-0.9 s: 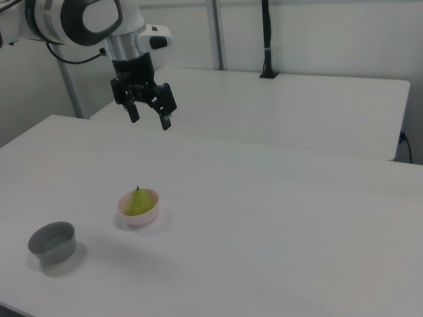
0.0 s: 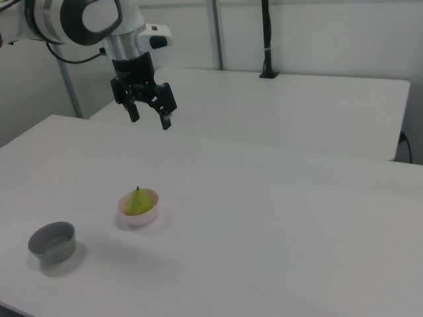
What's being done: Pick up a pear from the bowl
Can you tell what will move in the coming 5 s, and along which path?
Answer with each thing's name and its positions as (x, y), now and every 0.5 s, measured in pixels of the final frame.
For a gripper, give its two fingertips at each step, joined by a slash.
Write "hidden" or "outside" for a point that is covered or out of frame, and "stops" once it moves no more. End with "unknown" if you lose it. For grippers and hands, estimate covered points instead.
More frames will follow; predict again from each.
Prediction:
green pear: (139, 204) (139, 204) (139, 204) (139, 204) (139, 204) (138, 204) (137, 204) (137, 203) (137, 196) (137, 175) (159, 169)
gripper: (167, 127)/(138, 121) (167, 127)/(136, 121) (159, 132)/(125, 131) (150, 153)/(116, 151) (148, 174)/(117, 172) (144, 190)/(114, 188) (149, 199)/(120, 199) (148, 204)/(126, 204) (148, 197)/(126, 197) (147, 175)/(125, 175) (165, 161)/(142, 159)

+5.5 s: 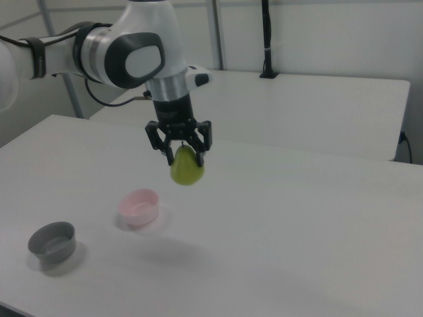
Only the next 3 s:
green pear: (186, 165) (216, 188) (232, 209) (239, 223) (240, 226) (241, 229) (241, 230)
gripper: (200, 164)/(174, 164) (232, 187)/(205, 187) (248, 211)/(222, 211) (253, 224)/(228, 223) (256, 228)/(227, 227) (253, 202)/(219, 198) (208, 164)/(175, 158)

